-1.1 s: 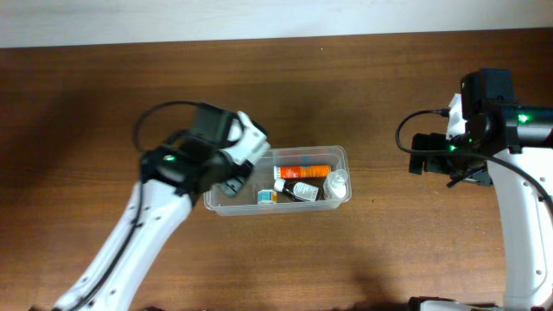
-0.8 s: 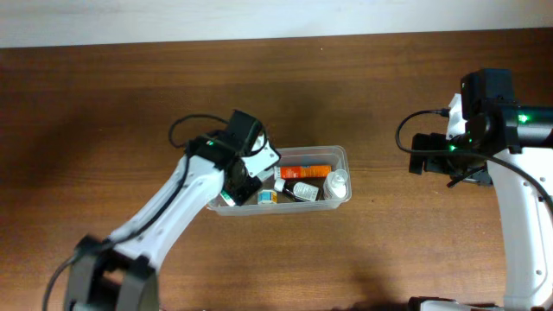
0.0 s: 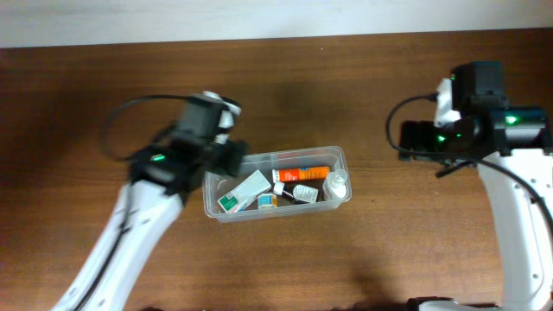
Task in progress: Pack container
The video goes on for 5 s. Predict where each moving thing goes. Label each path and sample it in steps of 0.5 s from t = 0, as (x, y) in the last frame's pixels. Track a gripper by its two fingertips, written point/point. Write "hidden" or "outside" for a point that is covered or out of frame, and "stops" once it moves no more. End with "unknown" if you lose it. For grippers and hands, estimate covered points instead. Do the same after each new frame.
robot's left gripper: (192, 134)/(237, 150) (140, 146)/(190, 142) (111, 200)/(169, 197) (120, 238)/(174, 235) (121, 244)/(175, 241) (121, 244)/(175, 241) (121, 244)/(176, 241) (121, 244)/(176, 241) (112, 238)/(168, 233) (131, 196)/(180, 193) (145, 199)/(191, 198)
robot's right gripper: (400, 147)/(446, 152) (386, 133)/(435, 133) (430, 214)/(486, 217) (429, 243)/(483, 246) (422, 223)/(475, 226) (394, 190)/(441, 187) (389, 192)/(435, 188) stops

